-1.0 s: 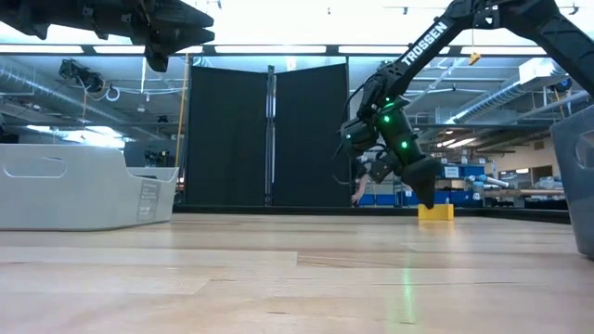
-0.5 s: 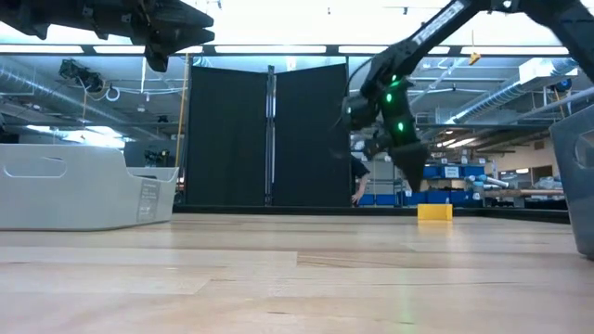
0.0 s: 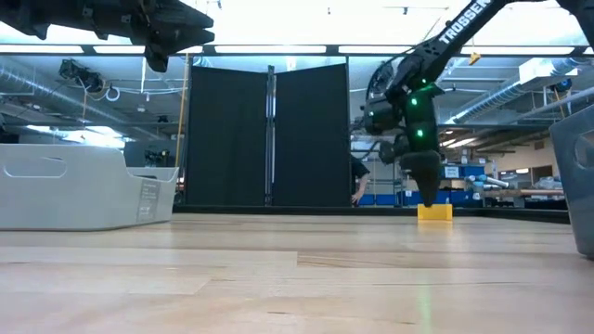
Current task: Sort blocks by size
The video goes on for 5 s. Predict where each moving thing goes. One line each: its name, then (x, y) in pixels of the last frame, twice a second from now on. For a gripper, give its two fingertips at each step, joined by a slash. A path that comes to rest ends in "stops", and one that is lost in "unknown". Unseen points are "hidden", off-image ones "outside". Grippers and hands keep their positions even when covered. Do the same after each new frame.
yellow block: (435, 212) (436, 212) (437, 212) (501, 128) (551, 61) hidden hidden hidden hidden hidden hidden
robot's left gripper: (215, 36)/(214, 23) (215, 34)/(214, 22) (215, 34)/(214, 22) (215, 36)/(214, 24) (215, 37)/(214, 24) (215, 36)/(215, 23) (203, 29)/(203, 28) (185, 57)/(185, 56) (172, 73)/(172, 73) (164, 83)/(164, 83) (160, 70)/(160, 70)
robot's right gripper: (427, 206)/(432, 200) (437, 220)/(439, 212) (439, 216)/(439, 215) (426, 166)/(426, 166) outside outside (485, 17)/(483, 18) (448, 54)/(448, 54) (479, 80)/(478, 80) (487, 77)/(487, 77) (493, 79)/(493, 79)

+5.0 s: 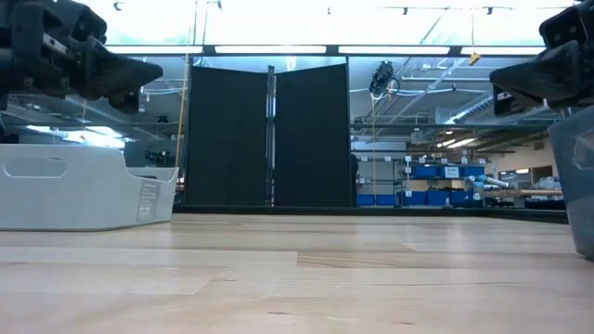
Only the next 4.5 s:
robot's left gripper: (160, 70)/(160, 70) (157, 118)/(156, 117) (161, 130)/(160, 129) stops
robot's right gripper: (493, 79)/(493, 79) (491, 116)/(489, 117) (489, 124)/(488, 125) stops

